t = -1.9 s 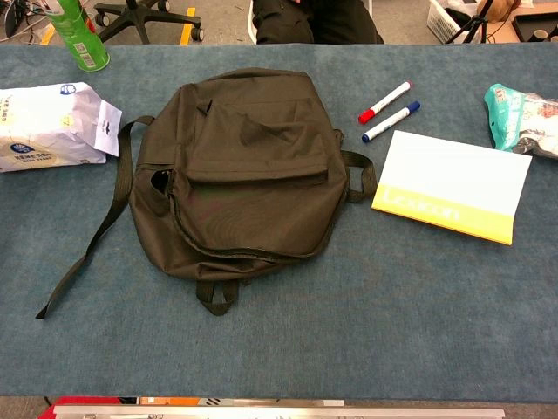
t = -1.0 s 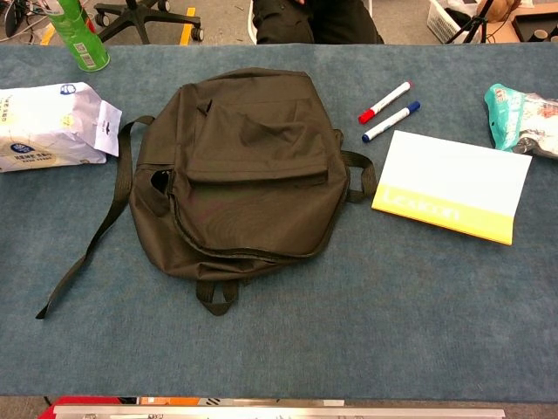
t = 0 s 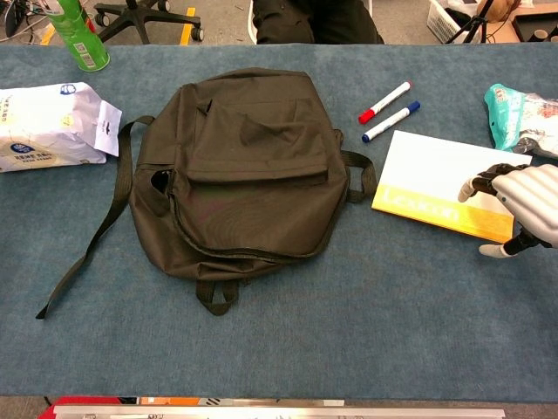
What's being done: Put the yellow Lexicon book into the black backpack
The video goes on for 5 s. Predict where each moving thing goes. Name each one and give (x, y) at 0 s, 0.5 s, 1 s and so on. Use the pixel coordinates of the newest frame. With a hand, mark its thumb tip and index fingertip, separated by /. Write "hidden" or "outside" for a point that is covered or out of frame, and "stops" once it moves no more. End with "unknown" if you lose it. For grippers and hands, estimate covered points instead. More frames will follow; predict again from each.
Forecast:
yellow and white Lexicon book: (452, 186) (451, 186) (446, 177) (445, 163) (468, 161) (469, 142) (475, 107) (493, 60) (513, 39) (522, 43) (536, 36)
left robot hand: outside outside outside outside outside outside outside (58, 220)/(110, 156) (108, 233)/(164, 179) (161, 240)/(218, 199) (189, 246)/(239, 209)
right robot hand: (480, 250)/(461, 199) (482, 244)/(466, 196) (474, 225)/(462, 184) (487, 189)/(478, 178) (520, 170)/(512, 165) (509, 140)/(509, 126) (517, 100)/(515, 86) outside outside outside outside

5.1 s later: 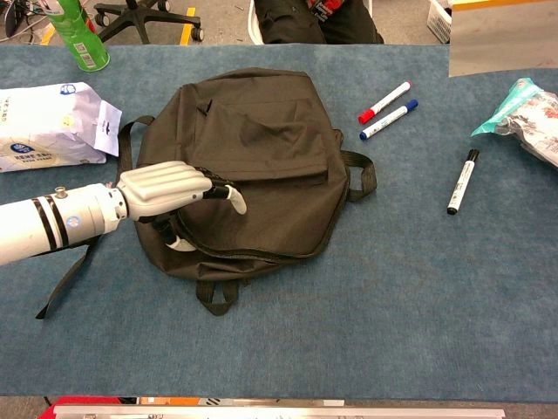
yellow and white Lexicon book: (539, 34) (550, 25) (553, 20) (551, 26) (529, 52) (462, 116) (386, 155) (329, 163) (290, 191) (281, 192) (279, 183)
left robot hand: (194, 248)/(243, 211) (227, 238)/(264, 214) (222, 228)/(237, 221) (216, 215)/(223, 211) (216, 185)/(217, 174) (224, 148)/(218, 127) (226, 128)/(219, 106) (225, 119)/(219, 99) (223, 116)/(217, 95) (217, 112)/(211, 90) (211, 110)/(205, 89)
right robot hand: outside outside outside outside outside (528, 114)/(524, 100) (442, 158)/(435, 140) (386, 176)/(379, 157) (336, 199)/(330, 181) (314, 204)/(308, 189) (309, 203)/(302, 190)

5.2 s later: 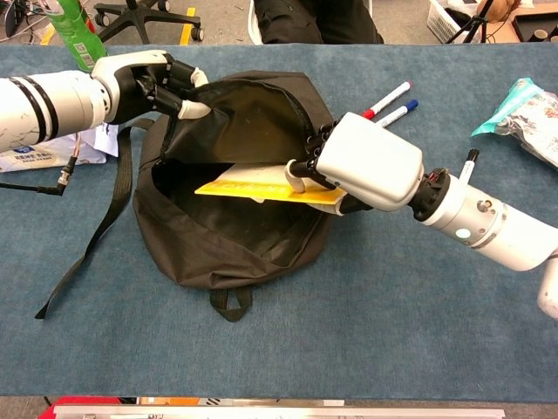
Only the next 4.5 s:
yellow and white Lexicon book: (278, 180) (280, 201) (282, 193) (274, 181) (265, 177) (259, 164) (257, 166) (263, 178) (263, 178) hidden
left robot hand: (209, 110)/(203, 89) (205, 110)/(198, 89) (200, 109)/(193, 89) (198, 109)/(191, 89) (197, 111)/(190, 89) (194, 113)/(187, 91) (194, 116)/(187, 94) (194, 118)/(188, 96) (187, 140)/(182, 121) (144, 155)/(172, 89)
right robot hand: (308, 203)/(300, 190) (303, 234)/(295, 227) (306, 228)/(297, 221) (297, 215)/(287, 206) (285, 213)/(276, 202) (284, 198)/(277, 185) (284, 200)/(287, 189) (300, 221)/(238, 148) (390, 243)/(318, 155) (474, 195)/(428, 78)

